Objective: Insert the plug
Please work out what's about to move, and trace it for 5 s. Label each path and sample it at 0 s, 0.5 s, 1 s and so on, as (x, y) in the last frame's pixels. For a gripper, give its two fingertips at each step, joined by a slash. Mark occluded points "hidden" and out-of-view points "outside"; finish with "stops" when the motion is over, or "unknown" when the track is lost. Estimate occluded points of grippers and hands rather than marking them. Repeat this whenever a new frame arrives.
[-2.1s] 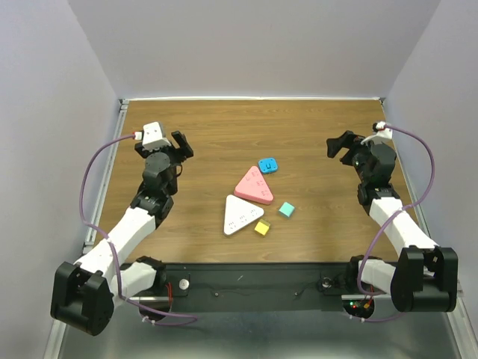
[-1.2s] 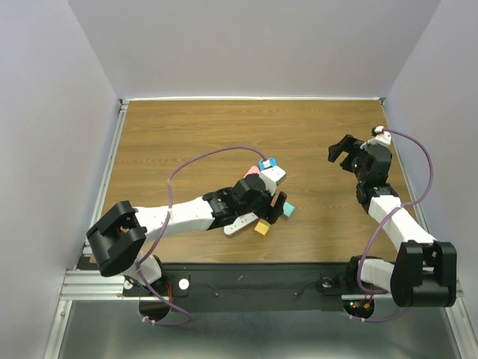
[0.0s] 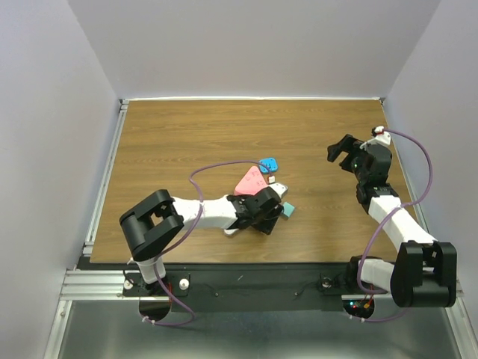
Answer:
yellow plug: hidden (268, 181) (275, 157) (275, 152) (275, 152) (278, 153) (284, 153) hidden hidden hidden hidden
robot's left gripper: (262, 221)/(272, 227) (259, 167)/(269, 166) (270, 157)/(277, 151) (272, 153)/(277, 145) (272, 155)/(277, 147) (272, 155)/(276, 147) (264, 161)/(273, 148) (219, 172)/(236, 162) (213, 205)/(231, 197) (220, 213)/(240, 207) (228, 222)/(248, 218)
robot's right gripper: (330, 146)/(351, 154) (328, 140)/(348, 145) (277, 155)/(296, 152) (268, 155)/(287, 151) (264, 153)/(278, 150) (266, 151)/(272, 149) (277, 154)/(283, 153) (265, 188)/(272, 186) (266, 210)/(272, 208) (260, 214)/(266, 212) (257, 202)/(263, 200)

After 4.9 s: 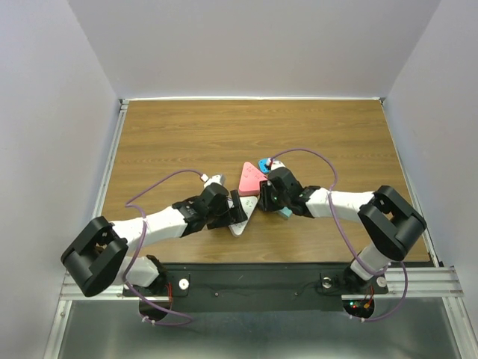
white triangular power strip: (239, 212) (244, 209) (245, 209) (245, 210) (244, 210) (244, 210) (244, 210) (247, 208) stops
robot's left gripper: (226, 221)/(246, 217) (236, 221)/(254, 217) (223, 213)/(242, 209) (209, 207)/(227, 200) (212, 208)/(230, 201) (218, 207)/(232, 202) (223, 205)/(233, 202) (227, 202)/(235, 199) stops
robot's right gripper: (258, 204)/(264, 203) (260, 195)/(266, 194) (256, 187)/(262, 186) (250, 201)/(256, 200) (250, 203)/(256, 202) (250, 199)/(256, 198) (250, 199)/(256, 198) (251, 198)/(257, 198) (252, 198)/(259, 198) stops

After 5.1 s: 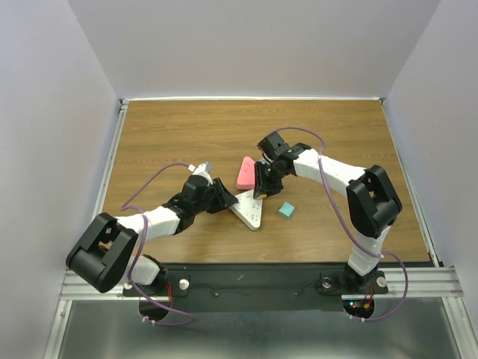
robot's left gripper: (229, 202)/(236, 200) (229, 203)/(236, 200) (229, 203)/(237, 200) (229, 203)/(237, 200) (229, 203)/(236, 201) (229, 204)/(236, 202) (230, 205)/(237, 203) (231, 204)/(239, 202) (232, 203)/(240, 201) (228, 201)/(238, 198) (227, 185)/(249, 186)
robot's right gripper: (255, 197)/(261, 197) (254, 196)/(261, 197) (255, 196)/(262, 196) (255, 196)/(262, 197) (254, 197)/(261, 198) (253, 197)/(260, 198) (253, 195)/(260, 195) (254, 194)/(261, 194) (255, 187)/(272, 185) (264, 163)/(289, 161) (306, 168)/(330, 173)

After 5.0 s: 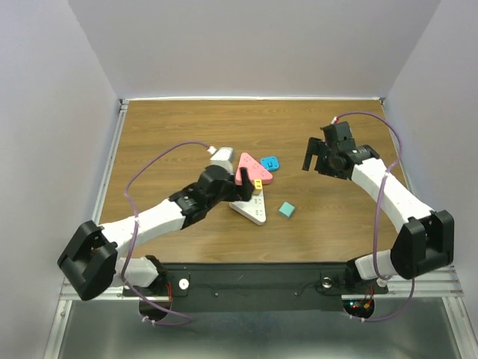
teal plug: (287, 210) (287, 210) (287, 210) hidden hidden hidden (280, 153) (278, 148) (277, 145) (278, 143) (282, 140)
robot's left gripper: (233, 184)/(254, 187) (276, 186)/(295, 198) (275, 194)/(293, 207) (278, 201)/(293, 213) (286, 199)/(295, 204) (275, 151)/(284, 147) (279, 156)/(284, 148) (278, 155)/(282, 146) (278, 152)/(281, 143) (276, 151)/(280, 143) (270, 155)/(278, 140)
robot's right gripper: (306, 167)/(331, 173) (322, 160)/(345, 170) (323, 161)/(345, 171) (322, 162)/(344, 172) (324, 163)/(345, 172) (310, 156)/(329, 159) (276, 162)/(296, 160) (272, 153)/(292, 150) (267, 151)/(279, 149) (270, 149)/(278, 148) (278, 145)/(287, 145)

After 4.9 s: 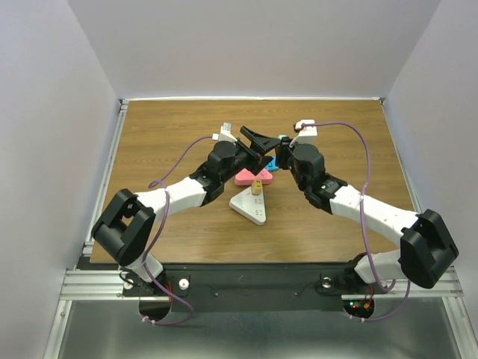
teal plug: (283, 140) (278, 139) hidden (266, 196) (266, 198) (265, 198) (264, 197) (266, 200) (266, 197) (267, 192) (269, 187)
white triangular power strip: (252, 205) (252, 205) (252, 205) (252, 205) (253, 205) (253, 205) (253, 205) (254, 205) (255, 203) (257, 199) (259, 195)
pink triangular power strip: (251, 171) (251, 171) (251, 171) (251, 171) (251, 171) (251, 171) (251, 171) (251, 171) (250, 169) (248, 166) (246, 163)
robot's left gripper: (272, 157)/(280, 141) (231, 152)/(245, 143) (217, 191)/(235, 187) (226, 200)/(240, 198) (232, 198)/(243, 197) (233, 198)/(243, 197) (234, 198)/(243, 197) (234, 197)/(242, 197) (236, 197)/(242, 197) (240, 196)/(244, 196) (244, 195)/(247, 195)
robot's right gripper: (277, 146)/(285, 145) (274, 148)/(281, 146) (265, 190)/(271, 188) (259, 198)/(266, 197) (259, 204)/(266, 203) (257, 202)/(264, 201) (259, 202)/(266, 201) (261, 205)/(268, 204) (262, 201)/(269, 201) (263, 195)/(270, 194) (265, 190)/(271, 187)

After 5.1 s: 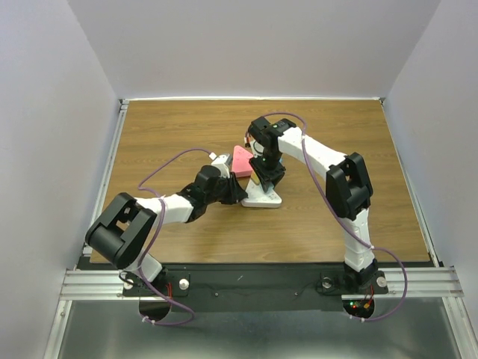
robot's left gripper: (244, 195)/(247, 195) (247, 194)/(252, 194) (247, 194)/(254, 194) (250, 195)/(257, 196) (252, 196)/(257, 196) (252, 195)/(256, 195) stops
robot's right gripper: (265, 190)/(271, 187) (264, 187)/(269, 183) (263, 186)/(268, 182) (250, 179)/(257, 173) (253, 178)/(264, 170) (261, 177)/(274, 169) (266, 183)/(276, 177) (271, 186)/(277, 182) (270, 187)/(276, 183) (269, 188)/(275, 184) (267, 192)/(273, 189)

